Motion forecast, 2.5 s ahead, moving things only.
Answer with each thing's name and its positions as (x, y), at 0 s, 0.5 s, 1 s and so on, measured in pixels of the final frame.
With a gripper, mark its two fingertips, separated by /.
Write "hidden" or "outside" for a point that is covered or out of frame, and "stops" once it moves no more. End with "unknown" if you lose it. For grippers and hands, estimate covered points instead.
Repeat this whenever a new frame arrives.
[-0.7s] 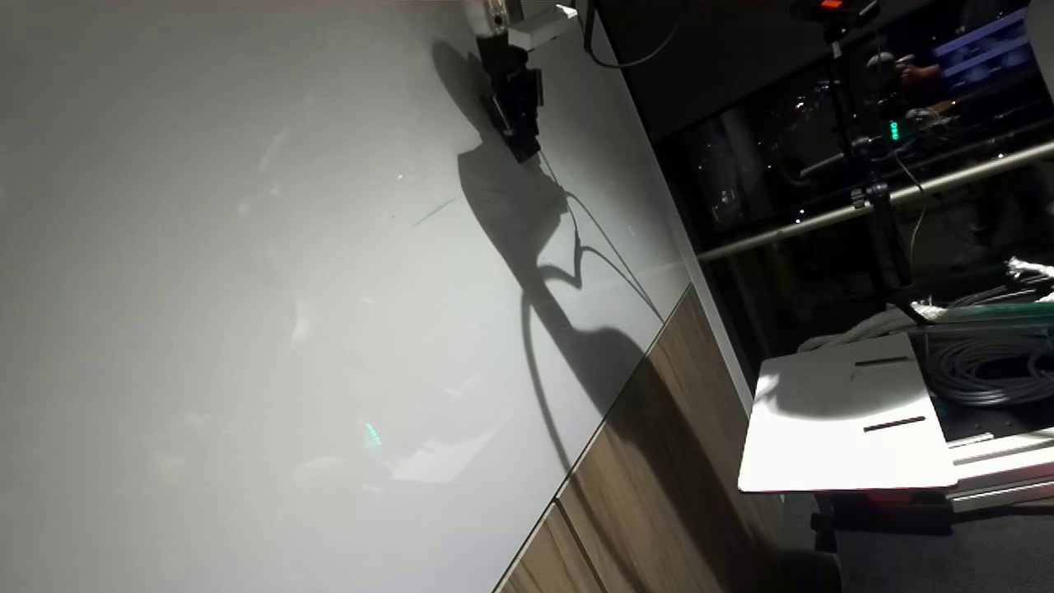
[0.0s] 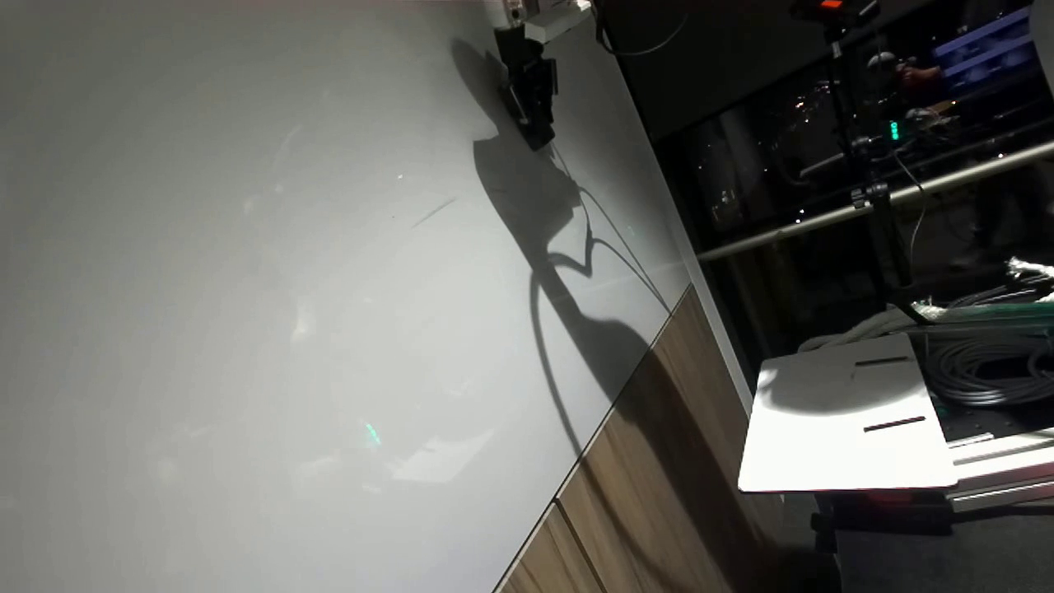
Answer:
black whiteboard eraser: (522, 117) (513, 145) (506, 172) (497, 189) (475, 190) (459, 189)
gripper: (547, 123)/(533, 135) (536, 151)/(523, 163) (528, 186)/(516, 199) (524, 194)/(513, 208) (502, 197)/(490, 211) (490, 199)/(476, 214)

